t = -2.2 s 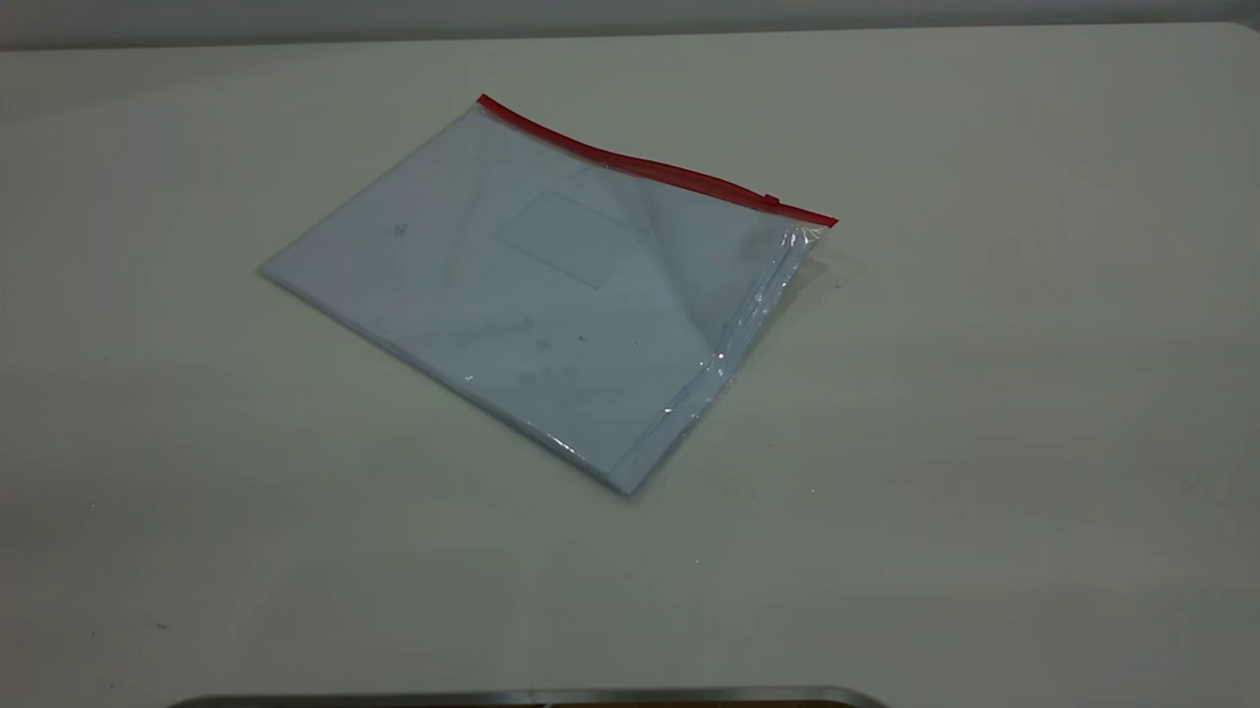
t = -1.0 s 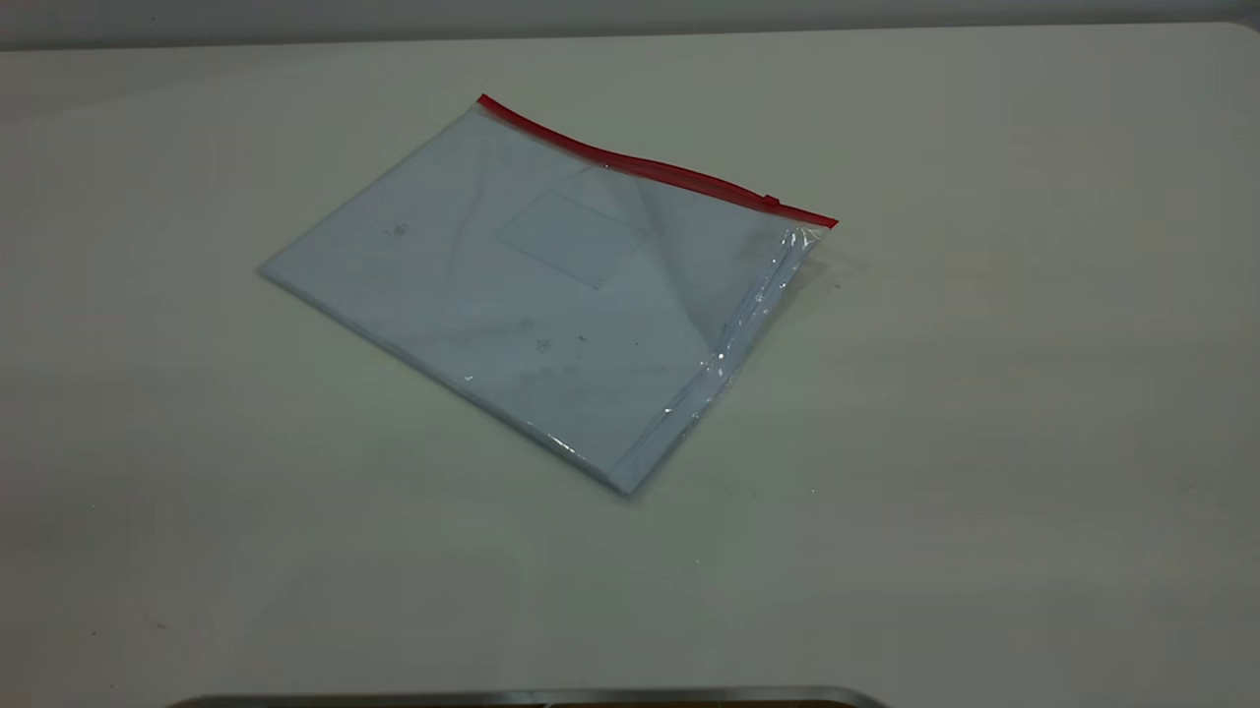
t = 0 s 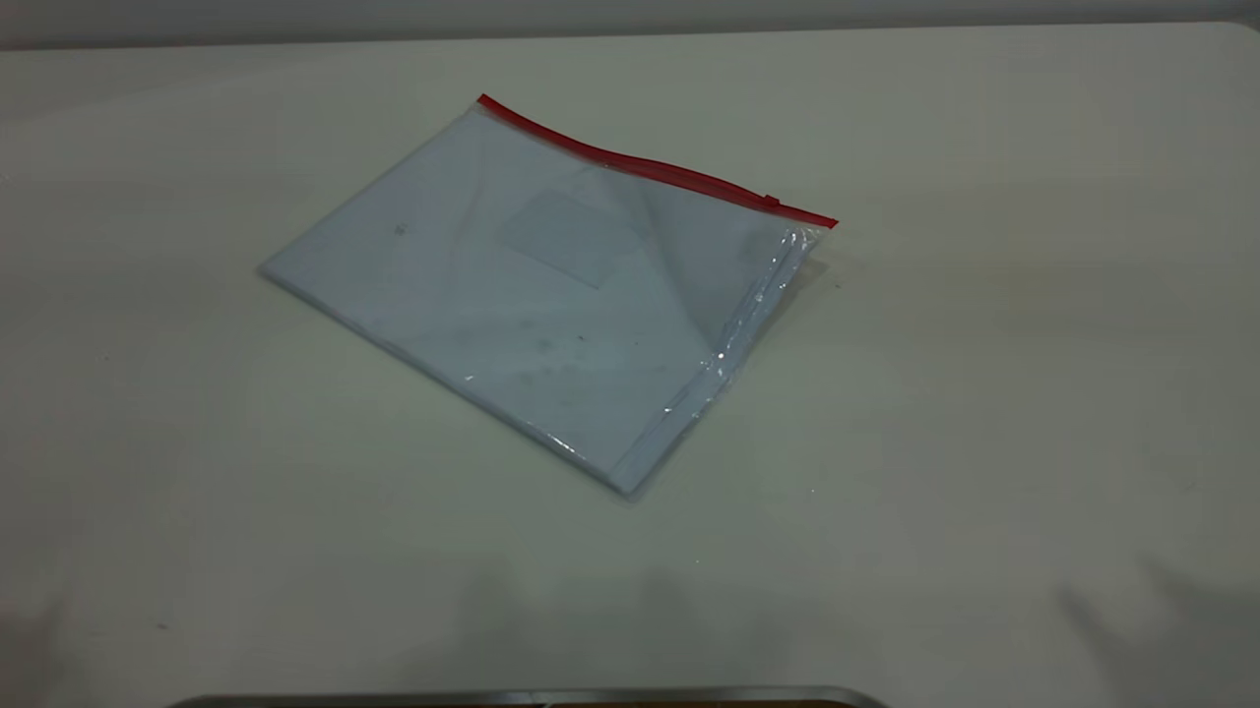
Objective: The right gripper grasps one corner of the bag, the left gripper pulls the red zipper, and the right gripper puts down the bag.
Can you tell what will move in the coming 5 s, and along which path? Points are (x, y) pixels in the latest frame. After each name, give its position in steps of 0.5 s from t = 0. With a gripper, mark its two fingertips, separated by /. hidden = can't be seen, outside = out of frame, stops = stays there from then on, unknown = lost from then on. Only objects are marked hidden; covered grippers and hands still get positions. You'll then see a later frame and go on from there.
clear plastic bag with red zipper: (553, 279) (553, 279) (553, 279) (552, 278) (550, 276) (543, 360) (535, 460) (477, 359) (456, 360) stops
robot's left gripper: outside outside outside outside outside outside outside (501, 120)/(523, 127) (576, 91)/(592, 100) (583, 143)/(594, 151) (589, 146)/(590, 148)
robot's right gripper: outside (1035, 76)/(1105, 89) (827, 237)/(881, 252) (765, 262)/(809, 276) (756, 251)/(792, 263) (724, 244)/(727, 245) (736, 352)/(737, 351) (651, 190)/(653, 189) (617, 204)/(618, 203) stops

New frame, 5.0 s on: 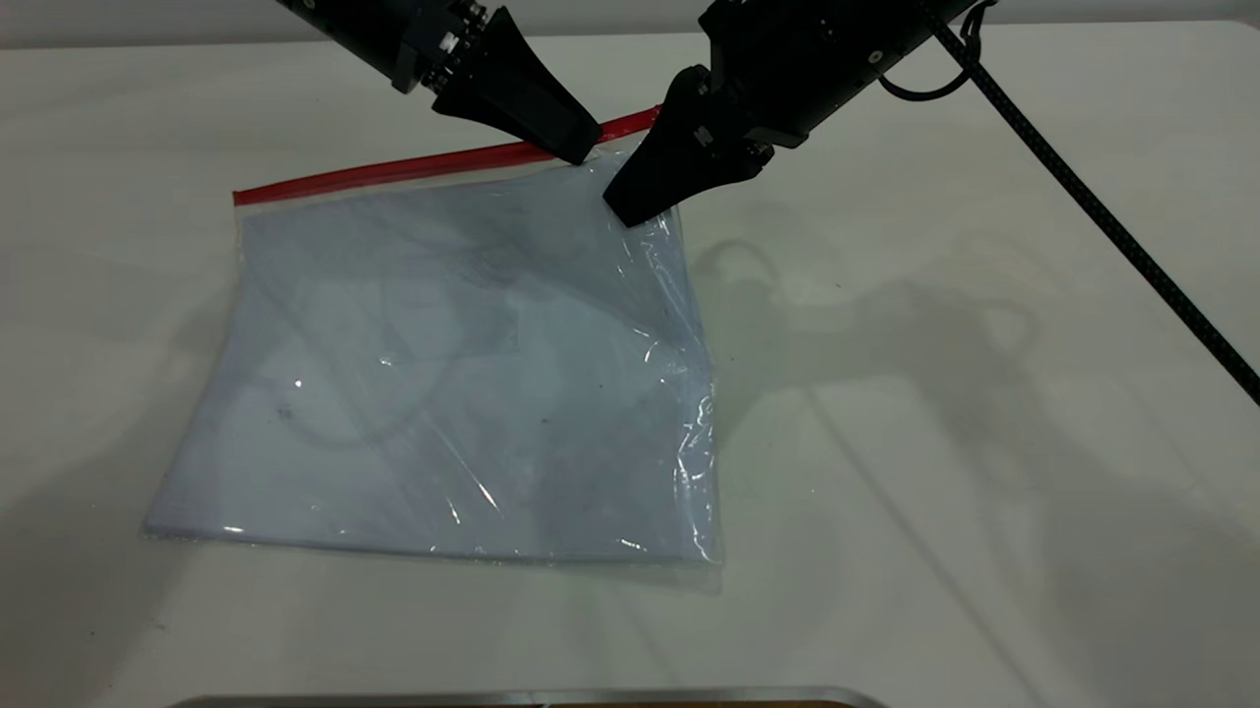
clear plastic bag with red zipper: (455, 360) (495, 320) (536, 281) (554, 256) (571, 246) (597, 239) (630, 311) stops
robot's left gripper: (589, 146)/(590, 148) (576, 115)/(577, 115) (472, 103)/(473, 104) (339, 175)/(341, 176) (233, 242)/(237, 244) (219, 175)/(235, 179) outside outside outside outside outside
robot's right gripper: (617, 203)/(619, 202) (631, 146)/(633, 145) (663, 45)/(664, 45) outside outside outside (873, 172)/(920, 163) (738, 74)/(762, 110) (1016, 242)/(1067, 231) outside outside

